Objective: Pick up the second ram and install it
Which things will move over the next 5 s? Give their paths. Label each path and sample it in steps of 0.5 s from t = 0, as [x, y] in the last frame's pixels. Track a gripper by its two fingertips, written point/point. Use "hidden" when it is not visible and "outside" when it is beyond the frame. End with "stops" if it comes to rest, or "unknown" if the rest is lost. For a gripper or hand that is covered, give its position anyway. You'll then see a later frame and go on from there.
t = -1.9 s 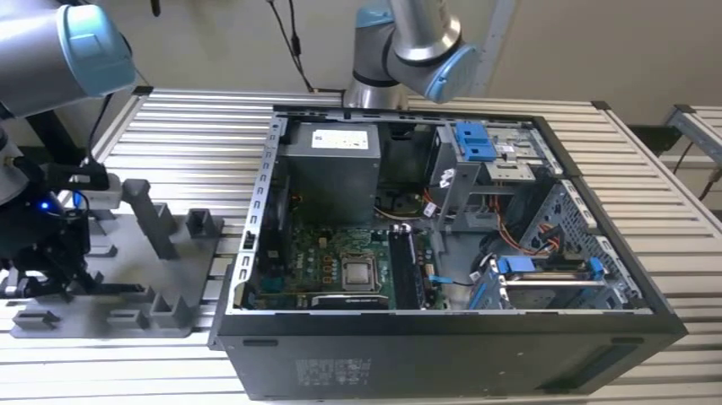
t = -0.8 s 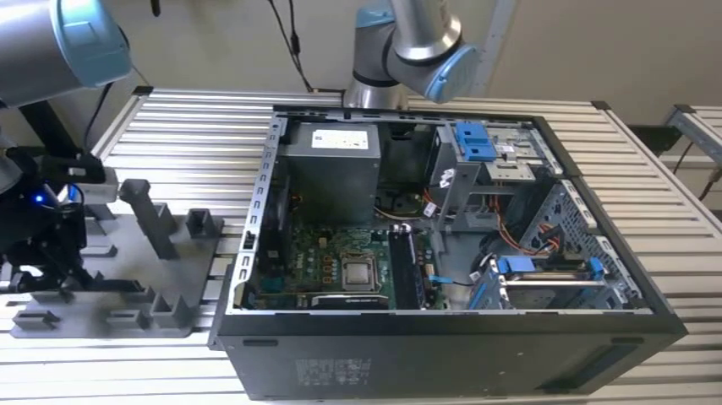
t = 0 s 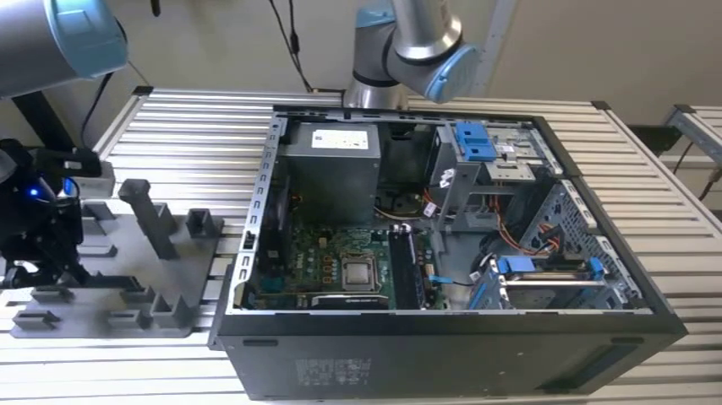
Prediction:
RAM stick: [82, 281] [79, 278] [76, 275] [72, 271] [69, 267] [65, 263] [61, 258] [57, 254] [53, 249] [49, 244] [45, 240]
gripper: [79, 284]/[78, 286] [76, 280]/[75, 283] [73, 276]/[71, 279] [69, 273]/[68, 275] [66, 269]/[64, 271] [62, 265]/[60, 267] [58, 261]/[56, 263] [54, 256]/[52, 259] [50, 251]/[48, 254] [45, 246]/[43, 249] [41, 242]/[39, 245]

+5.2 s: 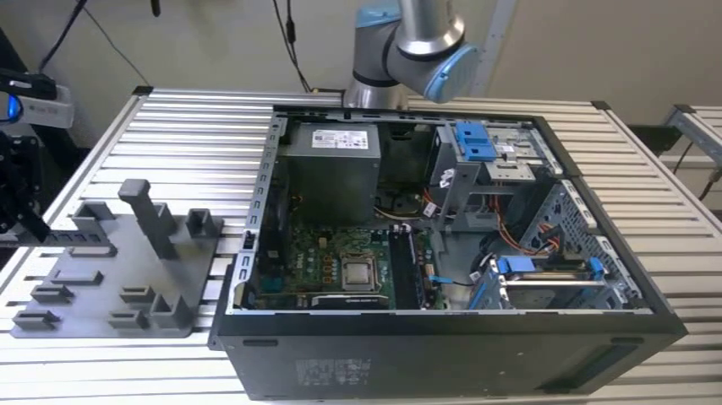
RAM stick: [43, 239] [39, 234] [35, 230] [30, 225] [26, 220] [22, 215] [18, 210] [13, 206] [9, 201] [4, 196] [1, 190]
gripper: [39, 240]/[37, 243] [35, 236]/[33, 239] [31, 232]/[29, 235] [27, 227]/[25, 230] [23, 223]/[21, 225] [18, 217]/[15, 220] [13, 212]/[11, 215] [9, 208]/[6, 210] [5, 204]/[3, 207] [0, 198]/outside outside

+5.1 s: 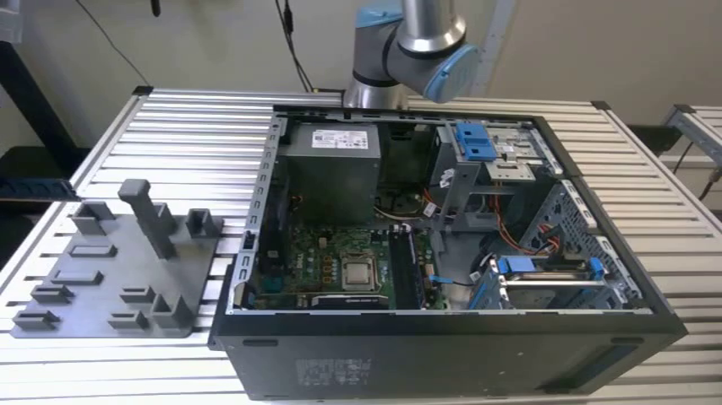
RAM stick: [0, 189] [0, 182] [0, 175] [0, 168] [0, 162] [0, 159] stops

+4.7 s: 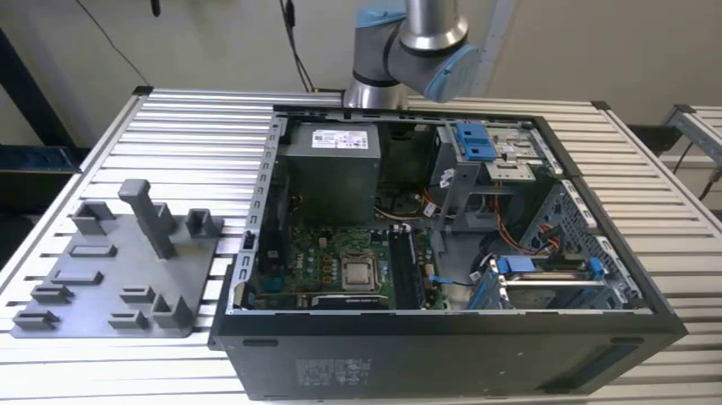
RAM stick: [0, 159] [9, 159] [18, 159] [26, 159] [37, 159] [46, 159] [56, 159] [65, 159] [75, 159] [85, 159] [95, 159]
gripper: outside outside [8, 161]/[5, 164] [18, 161]/[16, 164] [29, 161]/[26, 164] [39, 161]/[37, 163] [49, 161]/[47, 163] [59, 161]/[57, 163] [69, 161]/[67, 163] [79, 160]/[77, 163] [89, 160]/[87, 163]

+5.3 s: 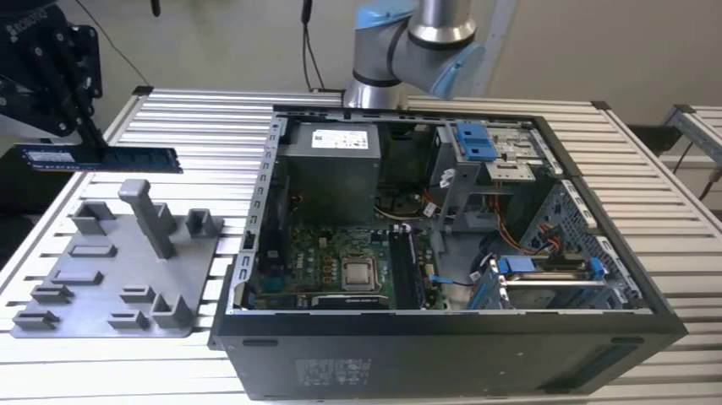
RAM stick: [100, 159] [112, 159] [123, 159] [134, 159] [146, 159] [158, 159] [171, 159] [183, 159] [197, 159] [209, 159] [221, 159]
gripper: [96, 160]/[94, 163] [107, 160]/[105, 163] [119, 160]/[117, 163] [131, 160]/[130, 163] [143, 160]/[141, 163] [155, 160]/[154, 163] [167, 160]/[166, 163] [179, 160]/[178, 163] [192, 160]/[190, 163] [203, 160]/[202, 163] [215, 160]/[214, 163]

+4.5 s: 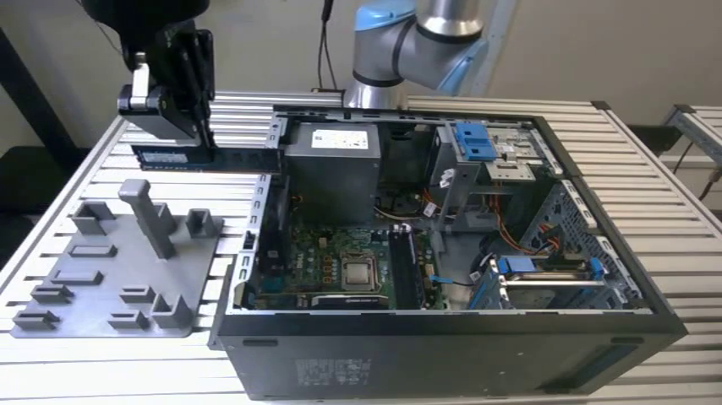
RAM stick: [209, 159] [221, 159] [233, 160] [247, 160] [260, 160] [272, 160] [284, 160] [297, 160] [310, 160] [322, 160] [333, 160]
gripper: [203, 160]/[202, 163] [215, 160]/[214, 163] [228, 160]/[227, 163] [241, 160]/[240, 163] [253, 160]/[253, 162] [266, 160]/[265, 162] [278, 160]/[278, 162] [291, 160]/[290, 162] [303, 160]/[303, 162] [315, 159]/[315, 162] [328, 159]/[327, 162]

